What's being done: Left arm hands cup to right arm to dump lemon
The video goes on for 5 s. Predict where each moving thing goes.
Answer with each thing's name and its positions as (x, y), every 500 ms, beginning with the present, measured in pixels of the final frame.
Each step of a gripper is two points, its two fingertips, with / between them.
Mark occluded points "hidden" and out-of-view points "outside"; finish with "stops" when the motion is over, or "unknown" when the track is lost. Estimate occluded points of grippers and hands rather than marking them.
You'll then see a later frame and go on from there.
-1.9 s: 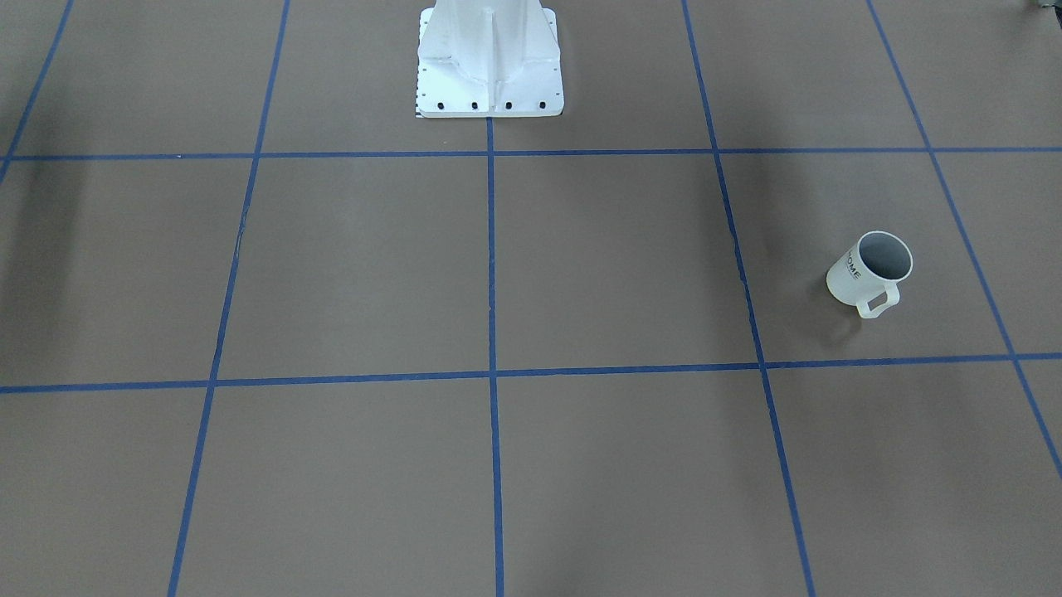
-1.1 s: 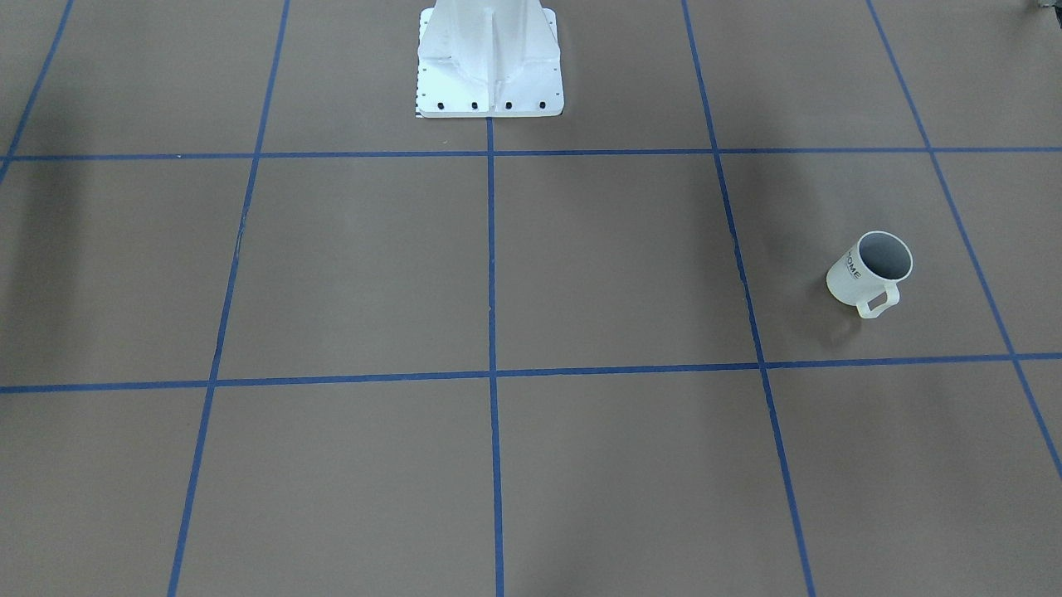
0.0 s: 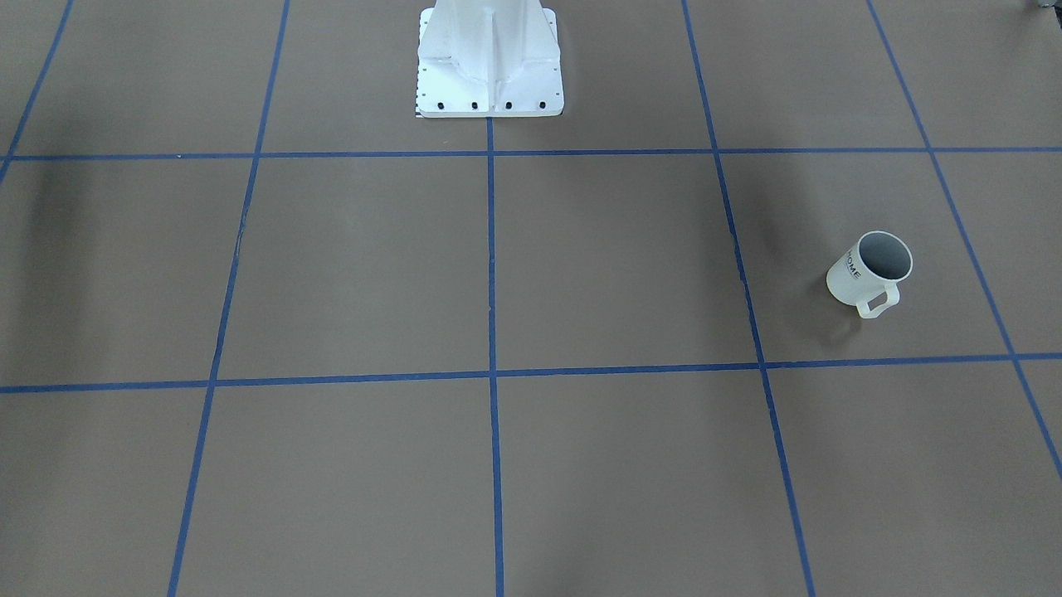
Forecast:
white HOME mug: (869, 274) (869, 274) (869, 274) (869, 269) (868, 260) (868, 255) (862, 257) (822, 276) (744, 289) (675, 295) (607, 300)
robot's left gripper: outside/(1060, 259) (990, 280)/(932, 269) (955, 271)/(900, 264) (927, 273)/(897, 268) (908, 263)/(906, 262) (915, 240)/(913, 240) (911, 243)/(909, 243) (863, 261)/(861, 261) (801, 269)/(798, 269) (726, 291)/(724, 291) (663, 290)/(660, 291)
robot's right gripper: outside outside outside outside outside (1, 277)/outside (120, 306)/(35, 360) (236, 327)/(148, 377) (360, 297)/(279, 343) (448, 262)/(373, 302) (514, 266)/(449, 304)

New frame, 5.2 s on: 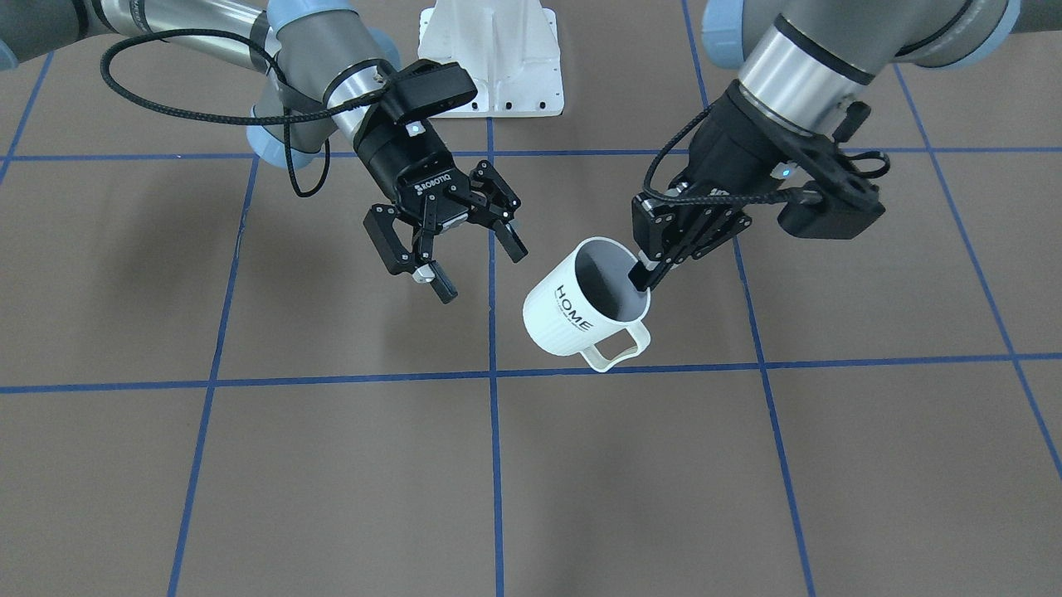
white HOME mug: (586, 302) (559, 290) (532, 278) (526, 273) (519, 269) (514, 267) (509, 261) (503, 255) (498, 254) (479, 261) (435, 280)
robot's left gripper: (642, 285)/(640, 285) (602, 271)/(600, 271) (586, 264)/(584, 264) (582, 260)/(580, 260) (571, 254)/(569, 254) (565, 250)/(562, 250) (560, 246)/(557, 246) (553, 241)/(551, 241) (549, 238)/(547, 238) (552, 236)/(542, 235) (599, 241)/(540, 234)

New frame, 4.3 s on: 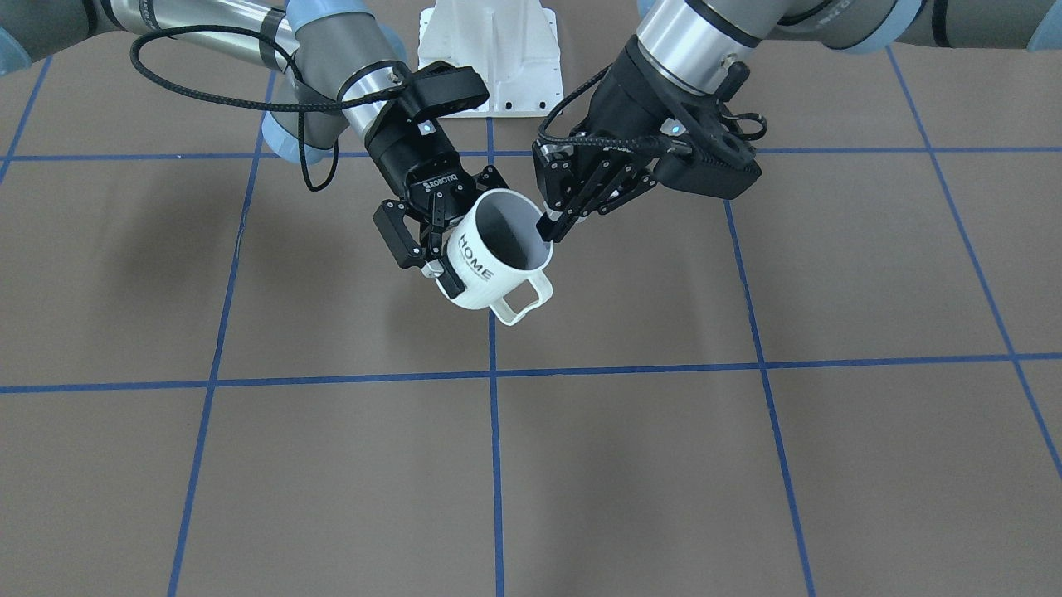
white HOME mug: (494, 254) (451, 273) (408, 292) (365, 311) (261, 296) (153, 280) (91, 270) hidden hidden hidden hidden
lemon slice: hidden hidden hidden (372, 323) (278, 305) (177, 285) (119, 274) hidden hidden hidden hidden
robot's left gripper: (549, 237)/(545, 236) (576, 238)/(534, 234) (667, 256)/(593, 246) (819, 307)/(742, 291) (966, 324)/(883, 300) (1008, 322)/(923, 297) (1007, 325)/(924, 300) stops
robot's right gripper: (520, 266)/(460, 297) (514, 270)/(456, 301) (496, 280)/(432, 314) (420, 318)/(343, 351) (278, 335)/(191, 365) (154, 278)/(67, 303) (32, 220)/outside outside outside outside outside

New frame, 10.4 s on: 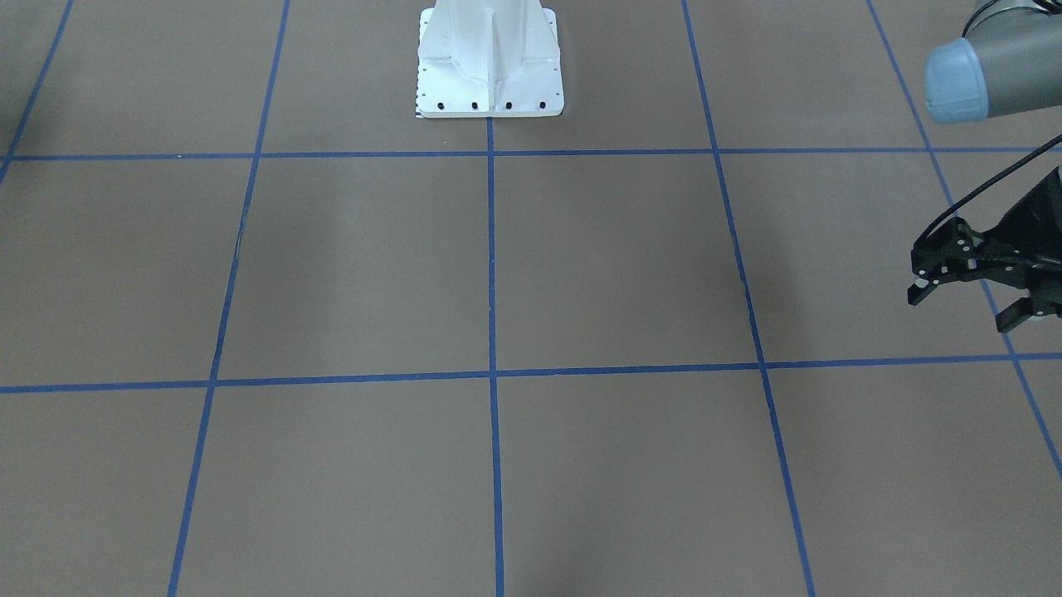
white HOME mug: hidden hidden hidden hidden hidden hidden hidden (221, 383) (321, 397) (422, 412) (473, 386)
robot's left gripper: (996, 325)/(913, 299) (996, 326)/(914, 301) (996, 327)/(915, 301) (994, 326)/(913, 300) (991, 325)/(910, 299) (953, 315)/(877, 294) (849, 312)/(782, 297) (768, 302)/(704, 292) (690, 333)/(622, 333) (628, 353)/(557, 363) (586, 352)/(520, 366)
robot's right gripper: outside outside outside outside outside outside (185, 381)/(106, 413) (356, 398)/(283, 422) (445, 424)/(372, 444) (470, 422)/(401, 442) (504, 396)/(446, 416)

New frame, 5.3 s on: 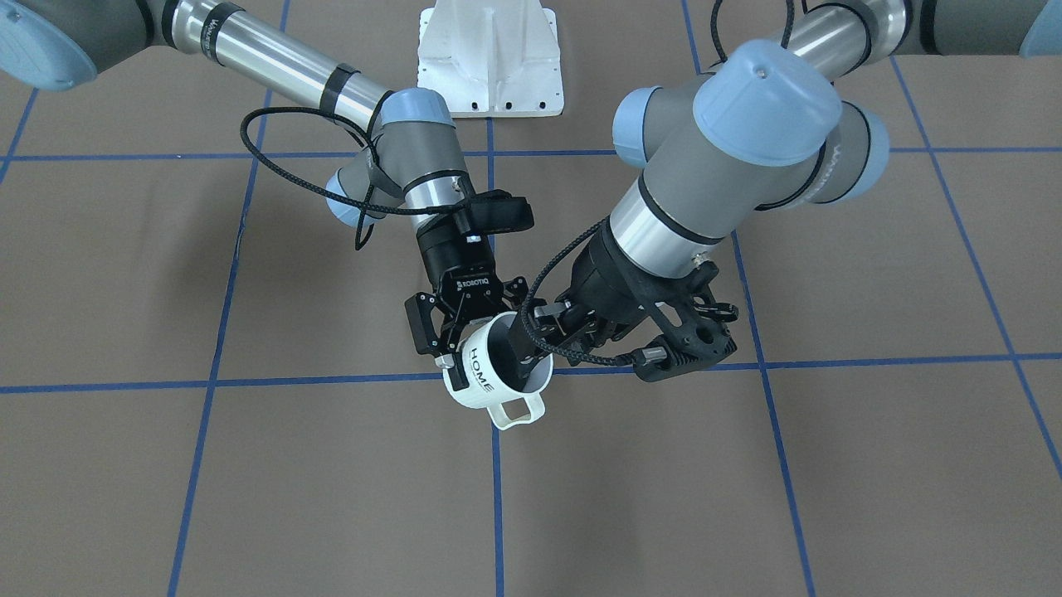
white HOME mug: (496, 365) (494, 361) (491, 357) (489, 355) (489, 355) (489, 355) (490, 357) (492, 359) (499, 362) (531, 363) (562, 364)
robot's left gripper: (574, 356)/(517, 368) (559, 363)/(521, 370) (559, 362)/(527, 367) (550, 359)/(524, 362) (547, 356)/(527, 359) (547, 351)/(536, 352) (543, 351)/(541, 351) (543, 351)/(541, 351) (544, 352)/(542, 352) (550, 354)/(548, 355) (582, 361)/(580, 361)
robot's right gripper: (521, 376)/(464, 393) (523, 364)/(461, 382) (517, 365)/(455, 382) (518, 364)/(455, 382) (517, 365)/(454, 382) (517, 364)/(454, 382) (517, 364)/(455, 381) (502, 350)/(431, 368) (498, 322)/(429, 337) (488, 269)/(421, 283) (468, 270)/(392, 282)

